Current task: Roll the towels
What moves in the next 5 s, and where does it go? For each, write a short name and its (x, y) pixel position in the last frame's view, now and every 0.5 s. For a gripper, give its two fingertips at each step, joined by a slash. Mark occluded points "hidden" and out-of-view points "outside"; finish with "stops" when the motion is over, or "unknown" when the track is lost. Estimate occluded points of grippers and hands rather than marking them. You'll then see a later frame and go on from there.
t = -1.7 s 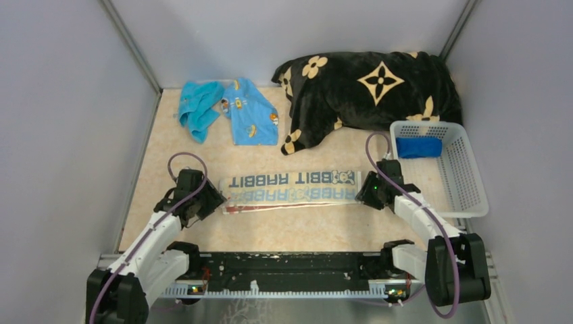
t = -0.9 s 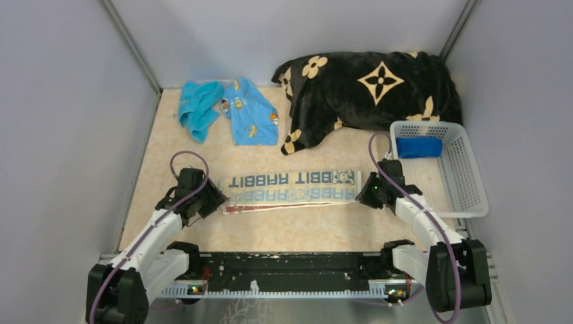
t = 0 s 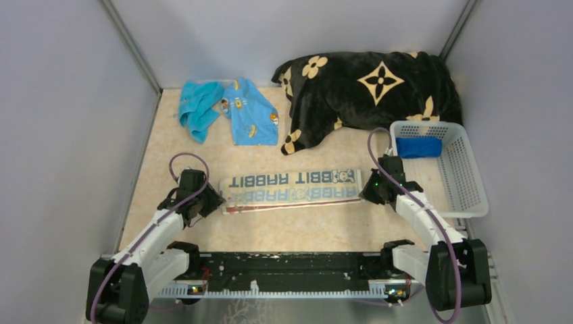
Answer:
RABBIT print towel: (291, 191) (293, 191) (295, 191) (296, 192) (296, 192) (297, 191) (297, 189) (297, 189) (299, 188) (313, 182) (311, 183)
robot's left gripper: (216, 206)/(223, 200) (219, 203)/(219, 203) (221, 202)/(221, 202) (224, 211)/(225, 210) (219, 194)/(225, 189) (231, 184)/(234, 182) (228, 178)/(239, 171) (213, 166)/(231, 161) (207, 165)/(226, 160) (215, 168)/(233, 165) (231, 183)/(245, 179)
robot's right gripper: (362, 195)/(362, 195) (364, 195)/(364, 195) (369, 189)/(370, 189) (368, 195)/(371, 196) (362, 174)/(371, 177) (354, 173)/(361, 175) (356, 171)/(367, 173) (358, 182)/(369, 183) (359, 180)/(360, 180) (383, 151)/(384, 151) (319, 168)/(319, 168)

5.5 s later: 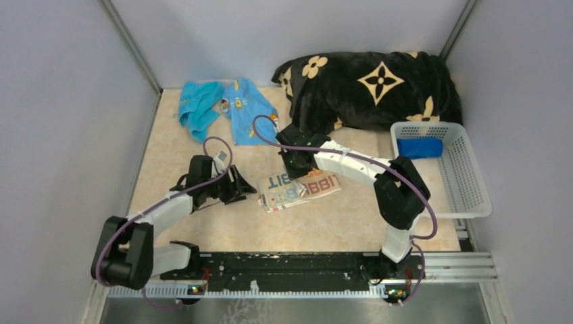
RABBIT print towel: (299, 189) (298, 189) (298, 189) (298, 189) (298, 189) (298, 189) (298, 189) (296, 188) (295, 187) (292, 188) (280, 191)
robot's left gripper: (247, 196)/(256, 191) (259, 200)/(264, 197) (262, 200)/(265, 199) (264, 200)/(265, 199) (263, 200)/(265, 199) (263, 200)/(265, 199) (263, 200)/(265, 199) (253, 199)/(258, 197) (270, 179)/(277, 176) (267, 192)/(271, 190) (253, 178)/(263, 175)
robot's right gripper: (292, 178)/(292, 177) (282, 178)/(283, 178) (280, 186)/(281, 186) (276, 186)/(277, 186) (277, 185)/(278, 185) (277, 184)/(277, 184) (272, 184)/(273, 183) (268, 191)/(277, 188) (306, 170)/(314, 171) (315, 185)/(323, 187) (289, 223)/(297, 221)

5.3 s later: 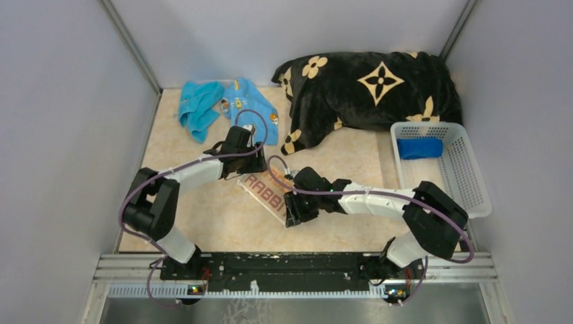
robot's left gripper: (253, 168)/(266, 167) (248, 172)/(260, 170) (269, 165)/(282, 166) (279, 157)/(294, 162) (241, 190)/(257, 187) (233, 200)/(248, 191) (234, 203)/(247, 193) (239, 208)/(248, 200) (247, 206)/(248, 205) (237, 203)/(246, 195) (241, 217)/(250, 210)
robot's right gripper: (287, 224)/(296, 221) (299, 187)/(306, 185) (287, 219)/(292, 217) (285, 216)/(292, 209) (278, 229)/(283, 218) (275, 226)/(278, 218) (272, 219)/(273, 218) (268, 221)/(269, 221) (267, 222)/(268, 222) (274, 223)/(274, 223) (274, 223)/(274, 224)

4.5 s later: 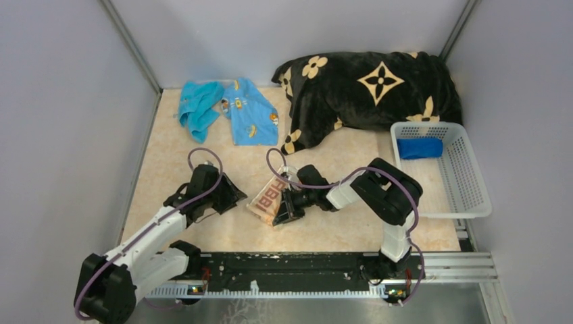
robot's left gripper: (237, 203)/(246, 196) (242, 217)/(250, 211) (251, 212)/(258, 206) (257, 207)/(264, 202) (257, 207)/(264, 202) (258, 206)/(265, 201) (251, 206)/(263, 198) (241, 206)/(255, 196) (253, 211)/(264, 202) (264, 203)/(264, 203) (263, 203)/(263, 203)
robot's right gripper: (274, 223)/(275, 223) (273, 223)/(274, 223) (270, 222)/(275, 222) (268, 214)/(275, 208) (273, 218)/(279, 211) (275, 221)/(281, 213) (275, 217)/(275, 216) (275, 223)/(276, 222) (276, 223)/(277, 223) (275, 221)/(280, 220) (268, 224)/(275, 214)

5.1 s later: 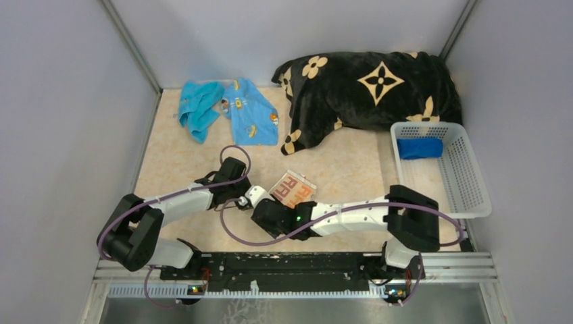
RABBIT print towel: (286, 195) (286, 195) (282, 198) (282, 200) (281, 201) (282, 199) (283, 197) (285, 196) (283, 197) (277, 202) (276, 203)
robot's left gripper: (263, 203)/(263, 203) (262, 203)/(262, 203) (247, 202)/(259, 193) (247, 208)/(259, 199) (256, 209)/(265, 202) (262, 205)/(268, 199) (262, 205)/(268, 199) (262, 204)/(269, 198) (255, 203)/(266, 194) (245, 210)/(258, 199) (255, 207)/(265, 198)
robot's right gripper: (269, 224)/(277, 214) (277, 224)/(281, 219) (272, 220)/(273, 219) (273, 221)/(273, 221) (275, 221)/(275, 221) (277, 213)/(283, 210) (268, 220)/(277, 210) (278, 220)/(286, 209) (281, 216)/(283, 214) (273, 221)/(274, 220) (274, 220)/(275, 220)

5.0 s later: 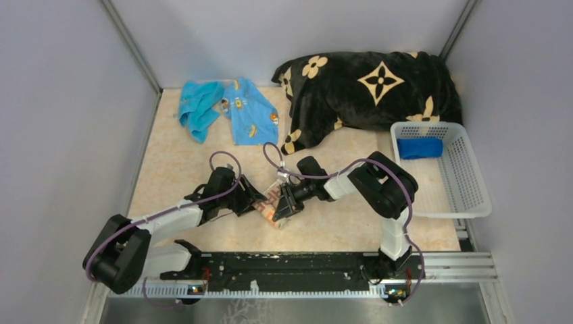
robot's right gripper: (274, 220)/(275, 220) (277, 218)/(286, 212) (266, 219)/(276, 206) (277, 221)/(283, 212) (278, 217)/(281, 214) (272, 218)/(274, 216) (275, 217)/(279, 216) (272, 215)/(285, 203) (273, 219)/(282, 207) (278, 215)/(284, 210) (275, 216)/(278, 213)

